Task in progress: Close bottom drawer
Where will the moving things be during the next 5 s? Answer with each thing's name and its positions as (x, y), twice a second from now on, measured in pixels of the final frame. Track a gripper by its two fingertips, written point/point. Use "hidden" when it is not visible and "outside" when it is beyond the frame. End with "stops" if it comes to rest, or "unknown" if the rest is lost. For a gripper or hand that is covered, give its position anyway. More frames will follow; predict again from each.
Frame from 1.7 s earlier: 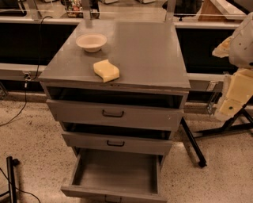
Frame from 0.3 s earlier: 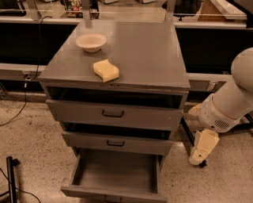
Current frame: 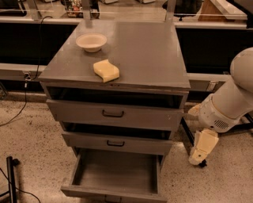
robot gripper with yellow fingers: (188, 112)/(193, 163) (169, 131)/(180, 177) (158, 145)/(171, 188) (152, 157)/(163, 195) (145, 169)/(155, 201) (145, 170)/(152, 201) (145, 171)/(149, 201) (145, 172)/(146, 201) (143, 176)/(143, 201) (140, 180)/(139, 201) (133, 191)/(133, 201)

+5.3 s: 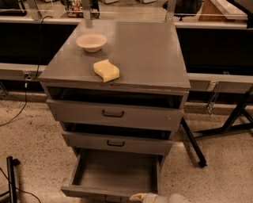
grey drawer with black handle: (115, 177) (115, 177) (115, 177) (115, 177) (115, 177) (115, 177) (115, 177) (116, 175) (116, 172) (117, 168) (118, 159)
robot gripper with yellow fingers: (130, 199)/(130, 201) (129, 201)/(130, 201) (130, 201)/(131, 201) (130, 201)/(131, 201) (129, 201)/(130, 201) (131, 201)/(131, 201) (132, 201)/(132, 201) (133, 200)/(132, 201) (134, 195)/(132, 198) (134, 187)/(133, 190) (138, 172)/(137, 175)

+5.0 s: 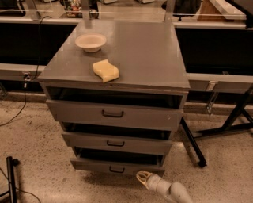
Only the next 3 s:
robot gripper with yellow fingers: (138, 172)/(137, 175) (138, 172)/(136, 175) (137, 170)/(136, 172) (138, 167)/(136, 169) (139, 165)/(138, 167) (139, 168)/(138, 170) (139, 170)/(138, 173)

